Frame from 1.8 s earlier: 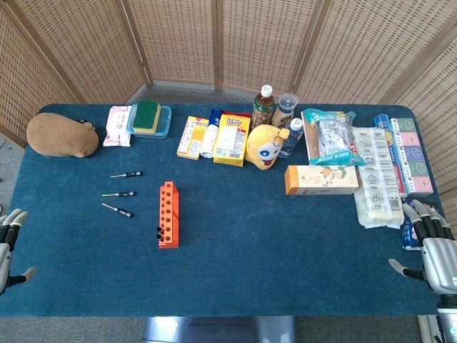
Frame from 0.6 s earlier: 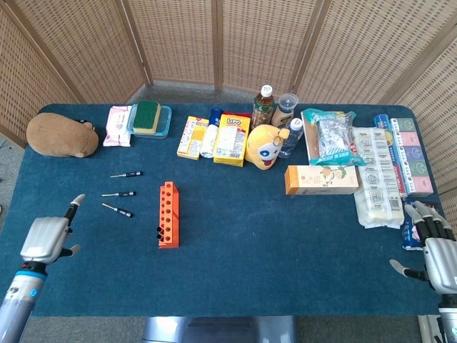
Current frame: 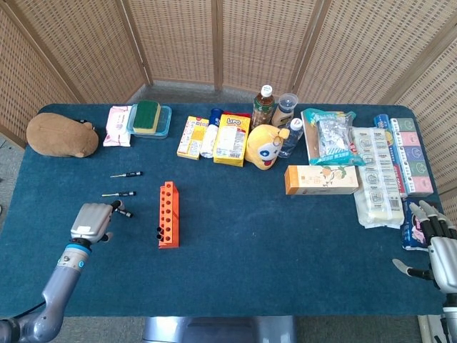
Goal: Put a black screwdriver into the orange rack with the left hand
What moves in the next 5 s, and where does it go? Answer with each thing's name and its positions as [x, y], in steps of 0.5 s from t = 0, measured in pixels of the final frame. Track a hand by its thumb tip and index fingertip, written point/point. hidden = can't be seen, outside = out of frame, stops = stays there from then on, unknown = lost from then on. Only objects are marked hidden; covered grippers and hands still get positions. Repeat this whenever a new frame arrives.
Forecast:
left robot hand: [112, 234]/[123, 207] [119, 225]/[129, 207] [120, 221]/[128, 208] [124, 218]/[129, 208] [126, 217]/[130, 209] [126, 217]/[130, 209] [127, 217]/[131, 209] [127, 217]/[132, 210] [127, 217]/[132, 210] [125, 217]/[129, 210] [116, 217]/[120, 210]

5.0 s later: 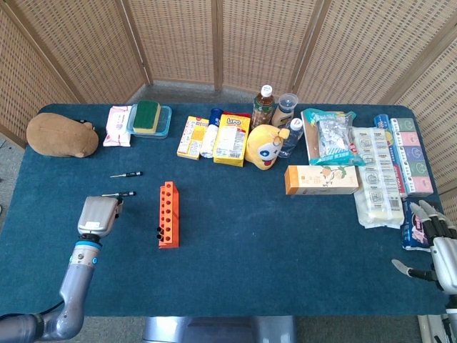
black screwdriver: [114, 214] [112, 213] [125, 214] [143, 219] [152, 225] [152, 225] [152, 225] [152, 225] [152, 225] [155, 224] [161, 222]
left robot hand: [116, 217]/[120, 210] [107, 217]/[112, 211] [117, 217]/[122, 211] [135, 222]/[140, 216] [145, 227]/[149, 222] [145, 227]/[149, 222] [145, 227]/[149, 222] [145, 228]/[150, 223] [145, 227]/[150, 222] [147, 224]/[151, 218] [150, 221]/[159, 195]

